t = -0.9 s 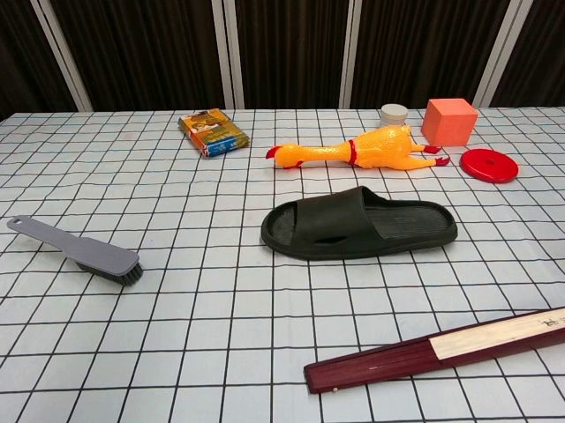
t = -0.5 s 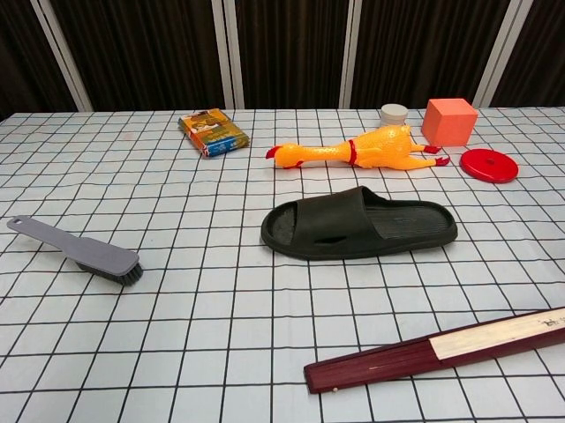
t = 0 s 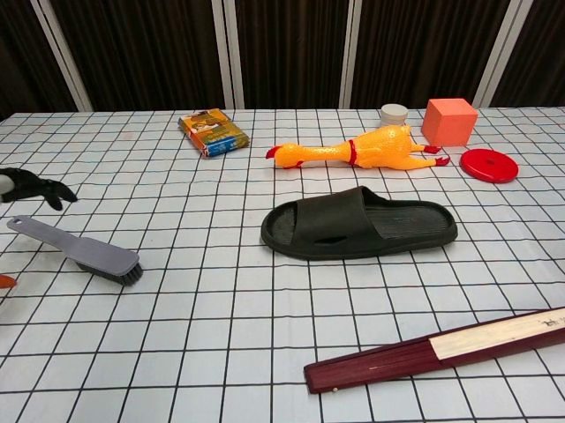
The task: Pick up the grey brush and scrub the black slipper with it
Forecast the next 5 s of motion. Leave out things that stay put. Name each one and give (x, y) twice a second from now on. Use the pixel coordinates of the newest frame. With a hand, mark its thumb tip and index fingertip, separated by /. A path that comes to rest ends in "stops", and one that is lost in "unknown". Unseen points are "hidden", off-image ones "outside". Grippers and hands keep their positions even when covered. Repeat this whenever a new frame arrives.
grey brush: (79, 251) (78, 253) (79, 251) (79, 251) (72, 258) (71, 253) (84, 217) (128, 177) (185, 167) (208, 180) (241, 183)
left robot hand: (15, 283)/(76, 200) (100, 301)/(144, 249) (99, 285)/(138, 237) (103, 276)/(135, 240) (104, 276)/(125, 247) (104, 269)/(123, 241) (116, 226)/(130, 197) (159, 180)/(170, 150) (217, 168)/(227, 140) (242, 180)/(250, 154) (274, 183)/(281, 158)
right robot hand: outside outside outside outside outside outside outside (512, 258)/(446, 231) (426, 252)/(371, 237) (391, 245)/(341, 232) (397, 243)/(348, 230)

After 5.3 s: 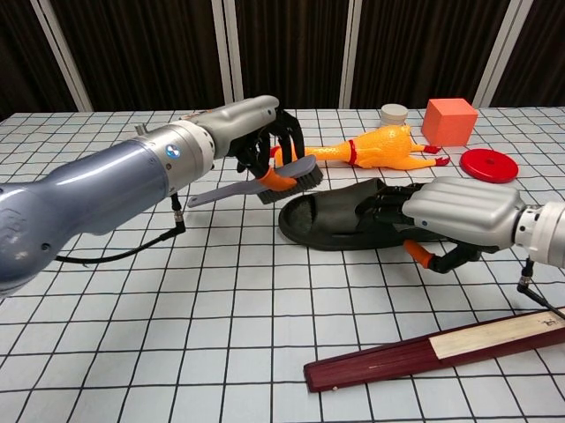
grey brush: (262, 183) (302, 192) (315, 185) (289, 187) (308, 181) (322, 185) (298, 185) (267, 176) (196, 187) (98, 242) (68, 276)
left robot hand: (295, 182)/(301, 158) (342, 197)/(348, 171) (356, 192)/(361, 167) (330, 195)/(336, 171) (348, 190)/(352, 165) (364, 194)/(368, 169) (339, 194)/(344, 171) (310, 183)/(314, 160) (240, 195)/(252, 168) (136, 256)/(154, 228) (107, 298)/(144, 244)
right robot hand: (405, 243)/(357, 230) (415, 244)/(365, 226) (417, 245)/(368, 228) (416, 247)/(366, 229) (418, 250)/(367, 234) (417, 254)/(366, 238) (410, 256)/(359, 240) (417, 237)/(364, 207) (438, 192)/(381, 133) outside outside

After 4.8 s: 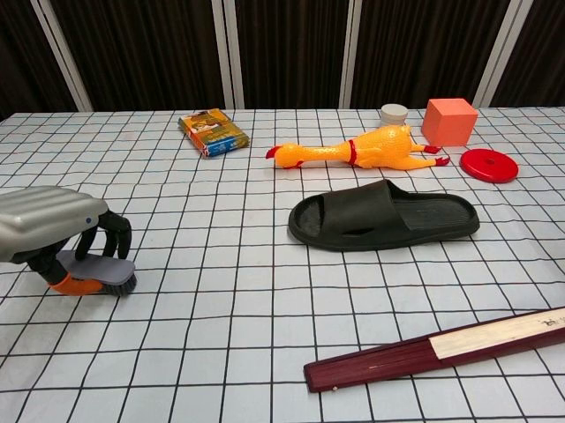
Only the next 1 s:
grey brush: (69, 269) (67, 287) (67, 286)
left robot hand: (101, 286)/(123, 258) (117, 315)/(176, 223) (56, 278)/(129, 160)

